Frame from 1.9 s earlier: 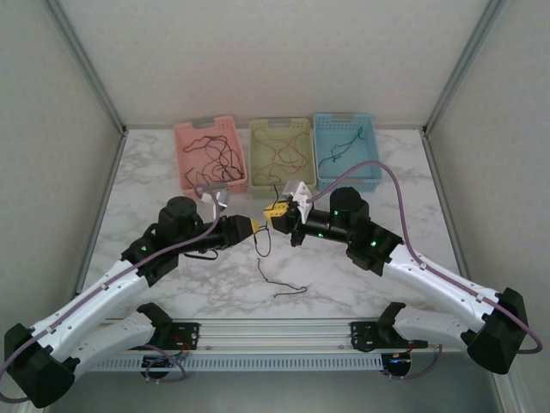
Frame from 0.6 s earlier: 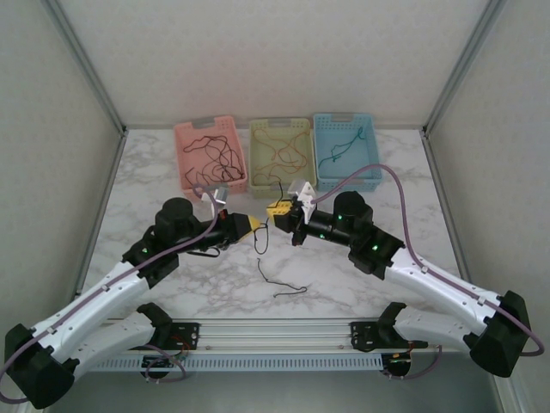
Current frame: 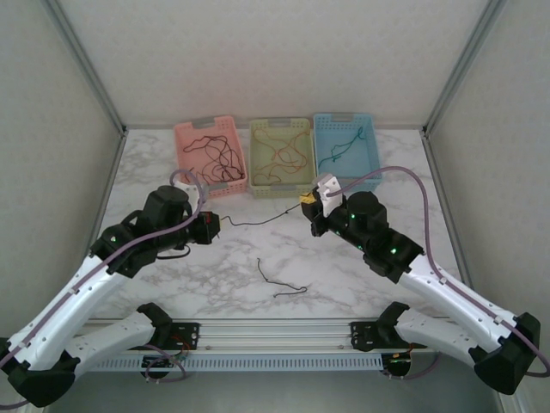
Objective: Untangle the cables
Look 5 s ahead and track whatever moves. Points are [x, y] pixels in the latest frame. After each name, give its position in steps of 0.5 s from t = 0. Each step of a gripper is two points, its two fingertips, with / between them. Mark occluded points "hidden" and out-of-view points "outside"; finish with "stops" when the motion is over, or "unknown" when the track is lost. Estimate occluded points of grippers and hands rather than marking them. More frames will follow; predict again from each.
thin black cable: [267, 219] [272, 215] [259, 196] [233, 167] [212, 145] [210, 149] [209, 149] [209, 141] [210, 137] [214, 141] [214, 141]
robot's left gripper: [213, 218]/[214, 218] [219, 224]/[219, 224] [225, 227]/[226, 227] [207, 187]/[207, 187] [180, 162]/[180, 162] [188, 156]/[189, 156] [193, 160]/[193, 159] [192, 165]/[195, 164] [179, 163]/[196, 158] [168, 163]/[187, 154] [169, 216]/[189, 209]
robot's right gripper: [302, 196]/[302, 196] [314, 186]/[315, 186] [310, 181]/[311, 182] [307, 167]/[326, 173] [323, 181]/[342, 186] [329, 186]/[349, 191] [333, 191]/[352, 195] [335, 192]/[354, 196] [334, 194]/[354, 198] [313, 211]/[329, 213] [272, 273]/[287, 266]

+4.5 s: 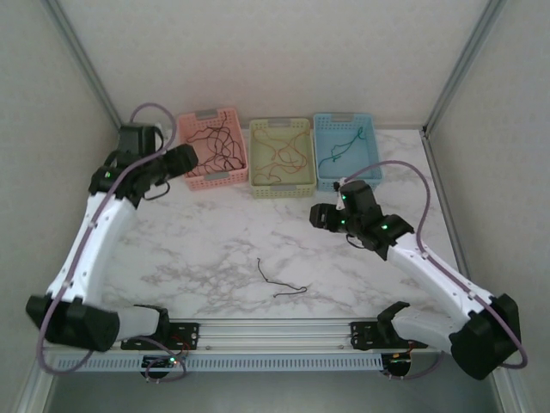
thin black cable: [282, 283] [282, 280] [283, 278] [277, 257] [264, 209] [253, 190] [244, 189] [241, 194] [249, 189] [209, 153] [210, 150]
robot's left gripper: [168, 163]/[188, 155] [169, 217]/[189, 210] [169, 225]/[189, 219] [169, 226]/[189, 220] [182, 222]/[200, 217] [207, 200]/[223, 204] [226, 191]/[243, 207] [221, 190]/[221, 190] [186, 180]/[187, 180] [161, 145]/[161, 145] [175, 137]/[176, 137]
robot's right gripper: [312, 212]/[329, 214] [271, 274]/[286, 266] [250, 280]/[261, 272] [251, 263]/[251, 263] [247, 200]/[247, 200] [236, 166]/[236, 166] [231, 165]/[232, 165] [243, 162]/[243, 162] [279, 175]/[280, 176] [283, 163]/[299, 174] [309, 183]/[328, 191]

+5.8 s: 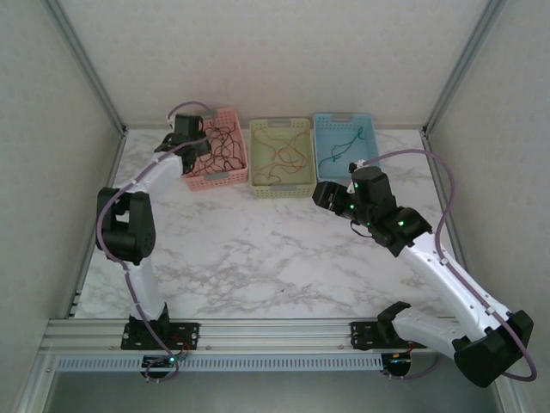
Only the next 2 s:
robot's left gripper: [179, 146]/[198, 140] [127, 160]/[158, 141] [132, 216]/[163, 204] [146, 207]/[176, 200] [151, 200]/[180, 194]
robot's right gripper: [317, 189]/[336, 196] [329, 193]/[359, 202] [370, 206]/[401, 213] [381, 202]/[408, 212] [367, 197]/[396, 202]

